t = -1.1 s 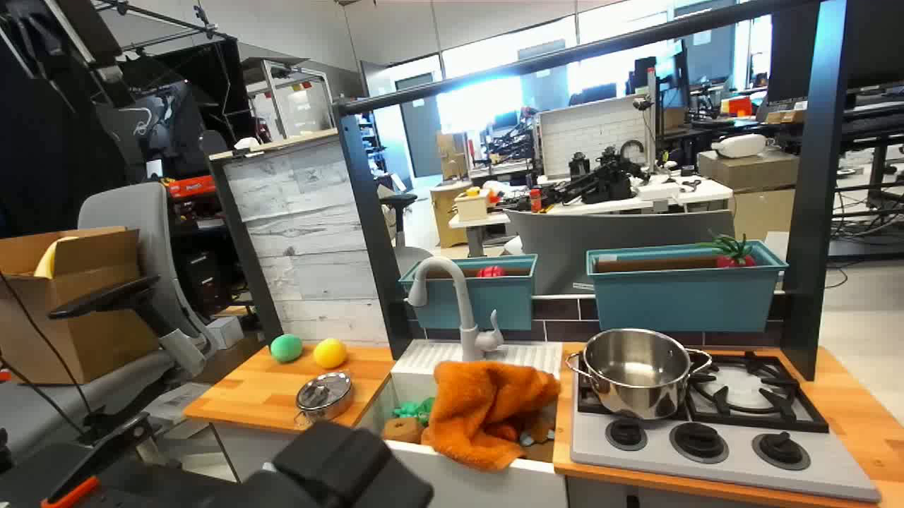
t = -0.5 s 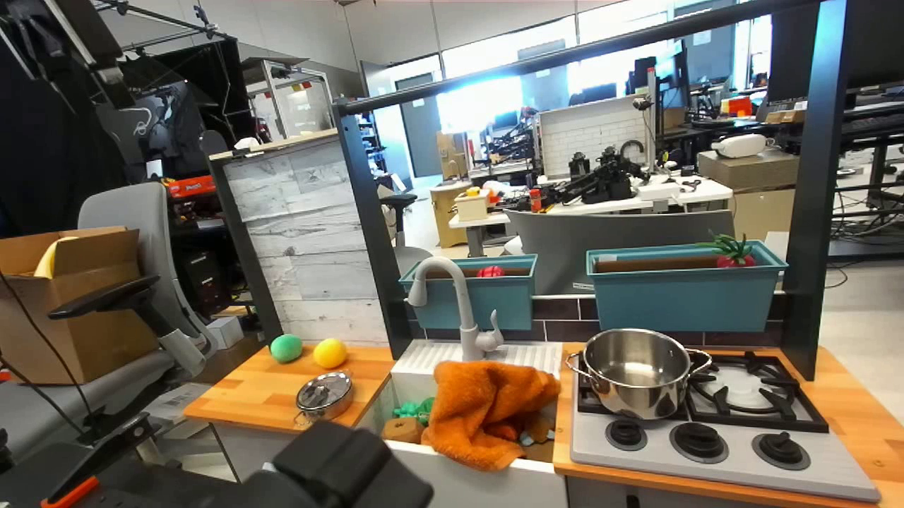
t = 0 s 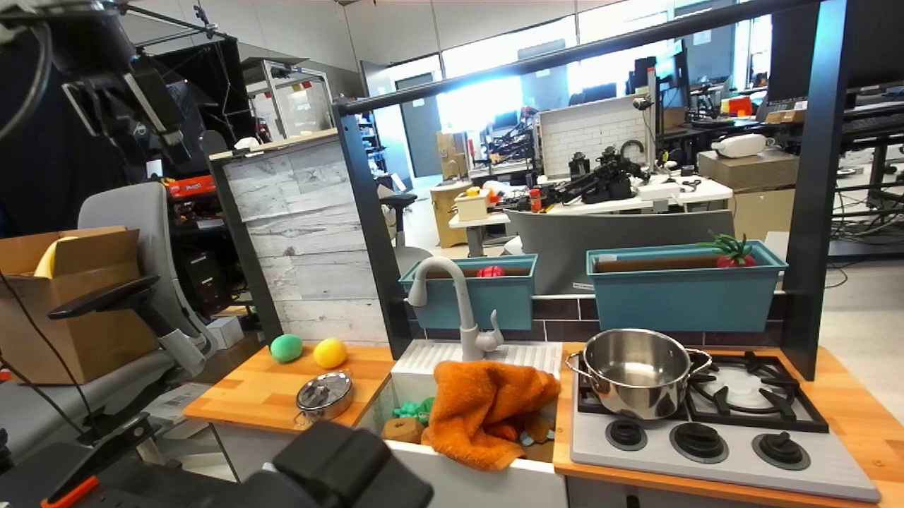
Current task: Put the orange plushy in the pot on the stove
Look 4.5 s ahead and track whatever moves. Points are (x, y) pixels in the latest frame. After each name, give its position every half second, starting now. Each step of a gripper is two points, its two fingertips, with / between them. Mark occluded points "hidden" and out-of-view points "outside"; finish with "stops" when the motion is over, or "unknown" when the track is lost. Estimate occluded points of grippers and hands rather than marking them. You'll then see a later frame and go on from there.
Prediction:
yellow-orange plush ball: (329, 353) (329, 353) (329, 353) (329, 353) (329, 353) (336, 354) (343, 353) (348, 348) (352, 344) (353, 343)
gripper: (182, 160)/(142, 162) (245, 221)/(207, 219) (304, 255)/(272, 254) (319, 299)/(289, 300) (344, 326)/(314, 327) (379, 366)/(345, 368) (384, 364)/(349, 368) (377, 357)/(340, 360) (365, 341)/(325, 341) (359, 318)/(322, 319)

